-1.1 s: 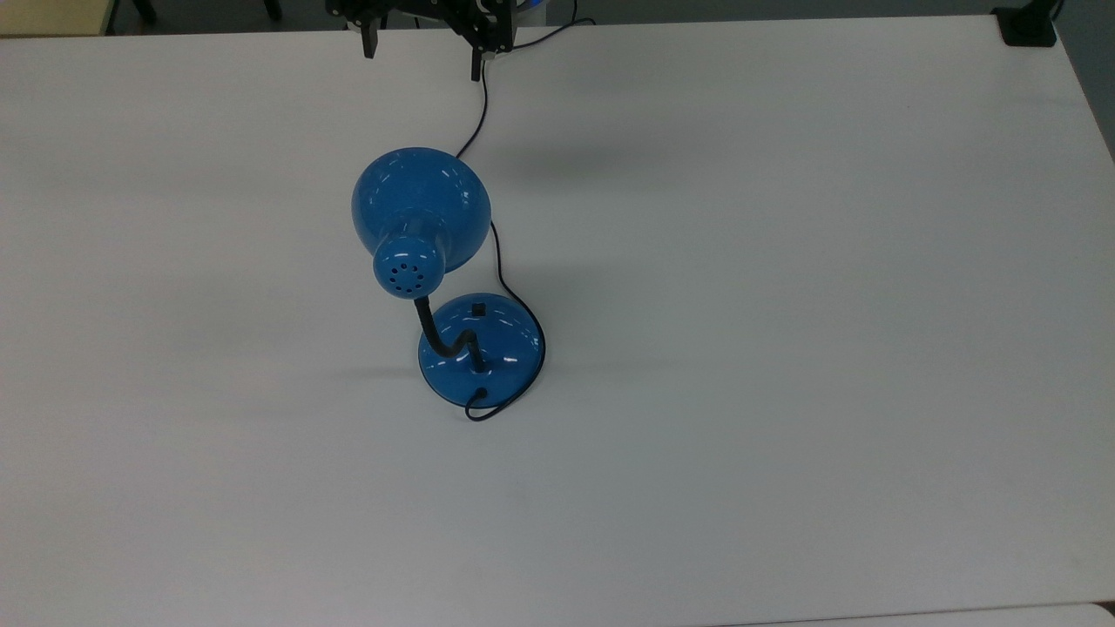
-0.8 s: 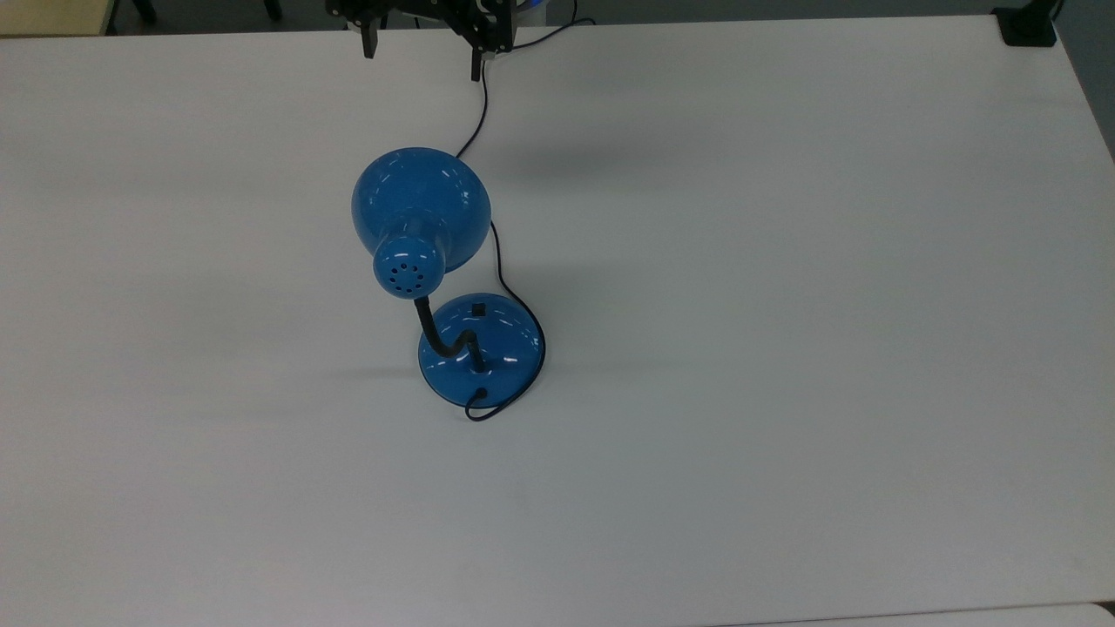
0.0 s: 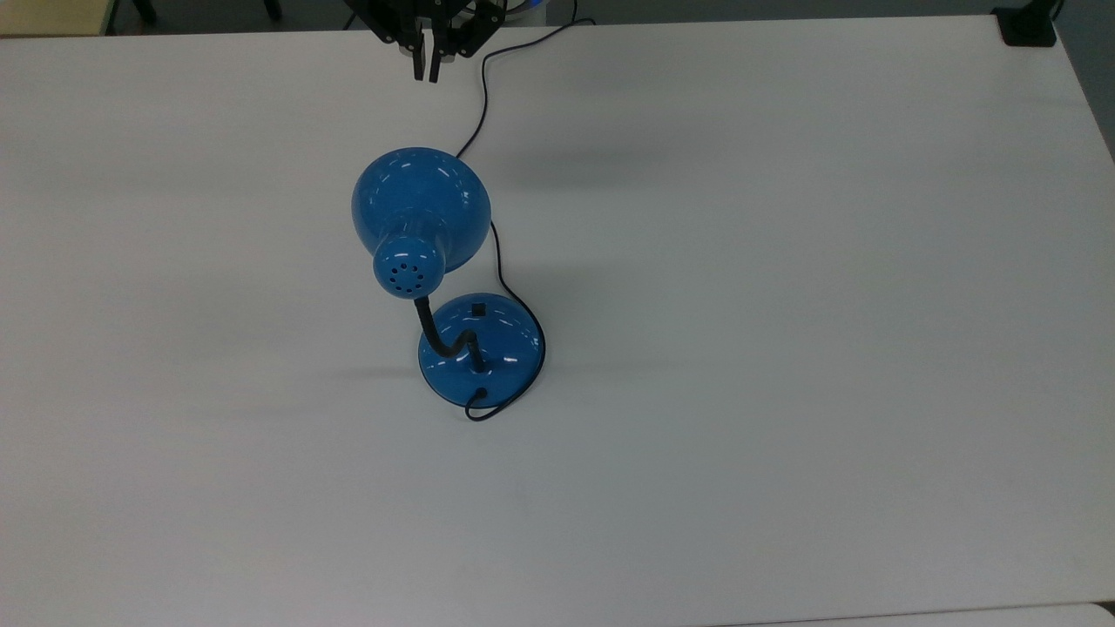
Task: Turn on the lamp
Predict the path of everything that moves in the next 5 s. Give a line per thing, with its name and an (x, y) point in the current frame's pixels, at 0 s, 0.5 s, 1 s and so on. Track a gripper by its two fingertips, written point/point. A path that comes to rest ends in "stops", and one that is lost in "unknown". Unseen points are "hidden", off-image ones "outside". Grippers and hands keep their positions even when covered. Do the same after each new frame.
gripper: (421, 74)/(435, 76) (439, 104)/(443, 105) (466, 170)/(466, 170) (477, 235)/(477, 235) (478, 273)/(479, 273) (476, 295)/(477, 295) (477, 309)/(478, 309) (478, 311)/(478, 311) (478, 313)/(479, 313) (468, 249)/(469, 249) (475, 164)/(480, 165)

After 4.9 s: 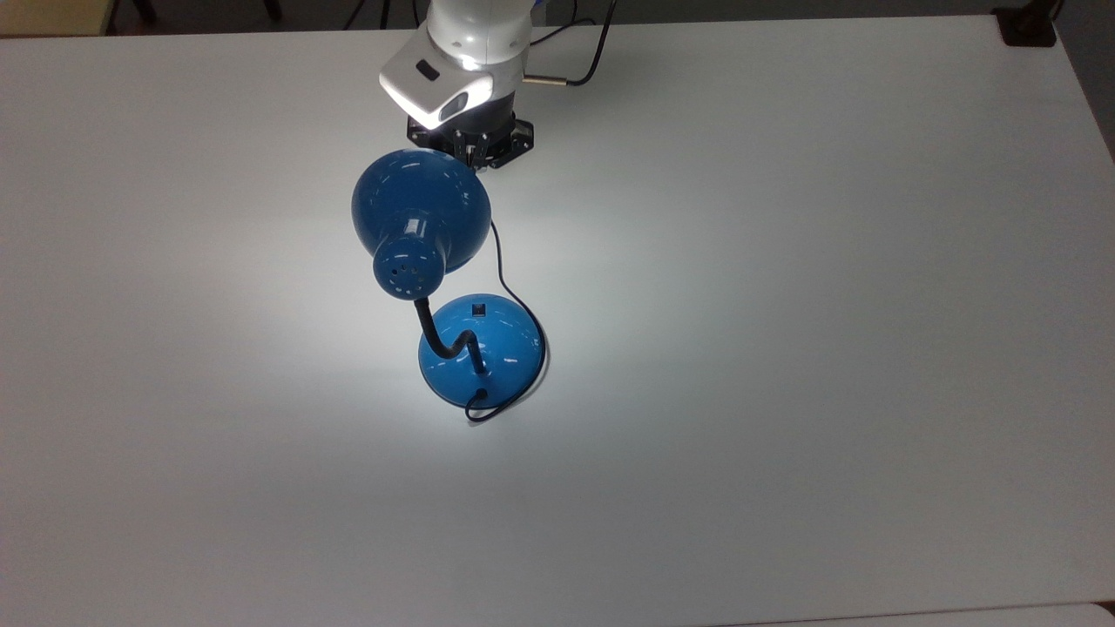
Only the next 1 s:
gripper: (472, 180)/(475, 181) (457, 85)/(482, 88) (405, 56)/(495, 69)

